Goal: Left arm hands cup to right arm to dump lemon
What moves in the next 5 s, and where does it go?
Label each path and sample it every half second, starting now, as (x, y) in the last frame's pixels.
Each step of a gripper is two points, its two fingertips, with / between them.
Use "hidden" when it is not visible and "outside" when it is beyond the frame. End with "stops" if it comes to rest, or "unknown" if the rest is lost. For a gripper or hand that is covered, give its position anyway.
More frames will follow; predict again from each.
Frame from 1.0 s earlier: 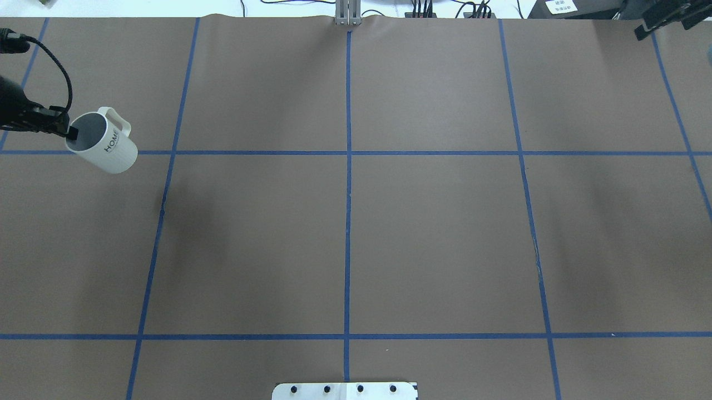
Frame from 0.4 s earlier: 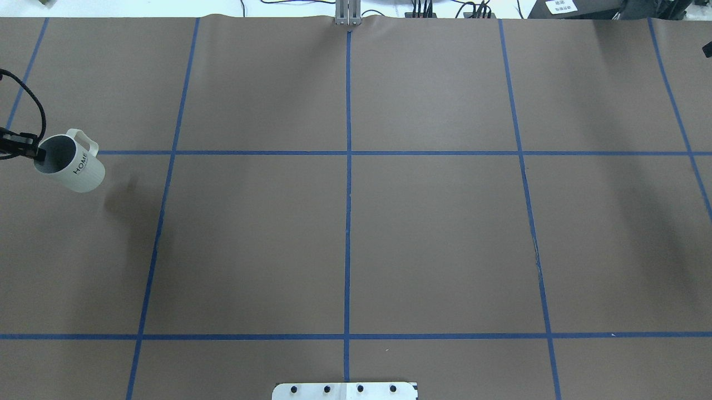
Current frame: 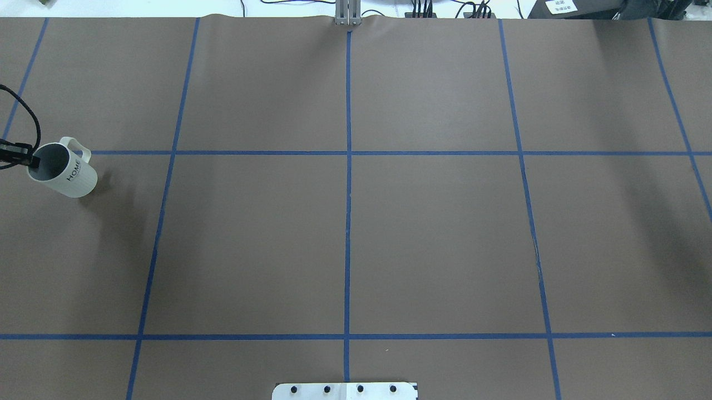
robot's left gripper: (38, 162)/(39, 163) (39, 164)/(41, 164) (1, 150)/(36, 156) outside outside outside outside outside outside stops

